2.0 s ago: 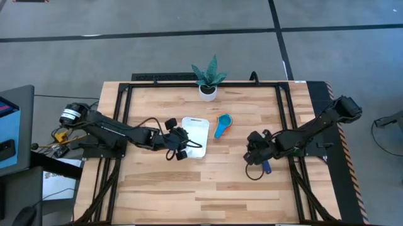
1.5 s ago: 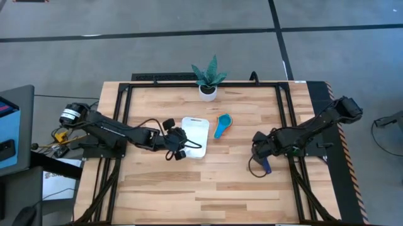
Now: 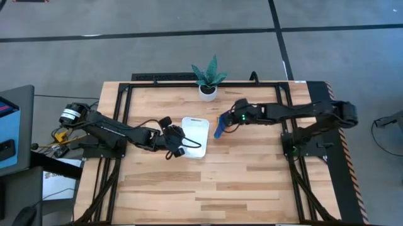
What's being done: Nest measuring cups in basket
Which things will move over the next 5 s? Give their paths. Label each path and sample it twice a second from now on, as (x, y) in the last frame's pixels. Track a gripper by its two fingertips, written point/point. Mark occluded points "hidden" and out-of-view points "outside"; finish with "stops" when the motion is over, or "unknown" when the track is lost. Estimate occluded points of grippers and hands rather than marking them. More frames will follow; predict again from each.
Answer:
dark blue measuring cup: (222, 124) (222, 125) (222, 125) (222, 126) (221, 125) (219, 123) (218, 121) (218, 120) (213, 123) (203, 130) (194, 137)
teal measuring cup: (223, 125) (223, 125) (223, 125) (223, 125) (222, 125) (221, 123) (219, 121) (219, 120) (214, 124) (204, 131) (195, 138)
orange measuring cup: (223, 126) (223, 126) (223, 126) (223, 126) (222, 125) (221, 124) (220, 122) (219, 121) (214, 125) (205, 132) (196, 139)
robot's left gripper: (183, 129)/(185, 135) (182, 130)/(184, 135) (179, 130)/(182, 136) (179, 128)/(182, 134) (183, 129)/(185, 135) (183, 128)/(185, 133) (183, 128)/(185, 133) (183, 128)/(185, 134) (176, 126)/(179, 131) (169, 119)/(173, 123) (167, 120)/(171, 125)
robot's right gripper: (227, 117)/(228, 117) (226, 120)/(229, 119) (229, 121)/(232, 116) (230, 131)/(229, 121) (228, 129)/(226, 119) (226, 129)/(224, 120) (225, 125)/(224, 123) (226, 125)/(225, 123) (223, 120)/(223, 117) (205, 130)/(204, 127) (199, 143)/(198, 140)

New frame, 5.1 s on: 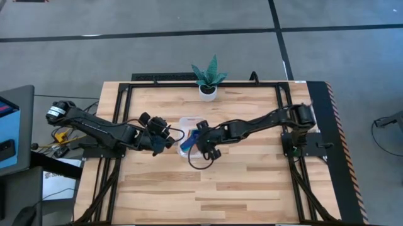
dark blue measuring cup: (192, 139) (194, 141) (197, 144) (198, 144) (199, 142) stops
teal measuring cup: (193, 139) (196, 142) (198, 145) (199, 146) (200, 142) stops
orange measuring cup: (194, 140) (196, 143) (199, 145) (200, 146) (201, 143) stops
white plastic basket: (191, 137) (195, 139) (199, 140) stops
robot's left gripper: (167, 120)/(171, 125) (167, 120)/(172, 125) (167, 120)/(172, 125) (167, 120)/(171, 125) (167, 120)/(171, 125) (162, 122)/(166, 127) (179, 130)/(180, 136) (163, 122)/(165, 128) (153, 121)/(154, 127) (155, 124)/(157, 130) (156, 125)/(157, 131)
robot's right gripper: (199, 144)/(198, 141) (206, 146)/(205, 143) (208, 154)/(207, 151) (205, 149)/(205, 146) (207, 149)/(206, 142) (205, 145)/(205, 136) (232, 130)/(231, 129) (249, 129)/(249, 129) (255, 134)/(255, 133) (256, 138)/(256, 138) (256, 139)/(256, 139)

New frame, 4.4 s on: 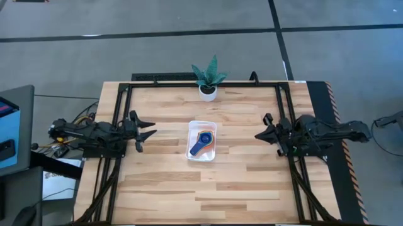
robot's right gripper: (256, 137)/(256, 137) (256, 139)/(256, 139) (256, 139)/(256, 139) (255, 140)/(255, 139) (253, 142)/(253, 141) (252, 143)/(252, 142) stops

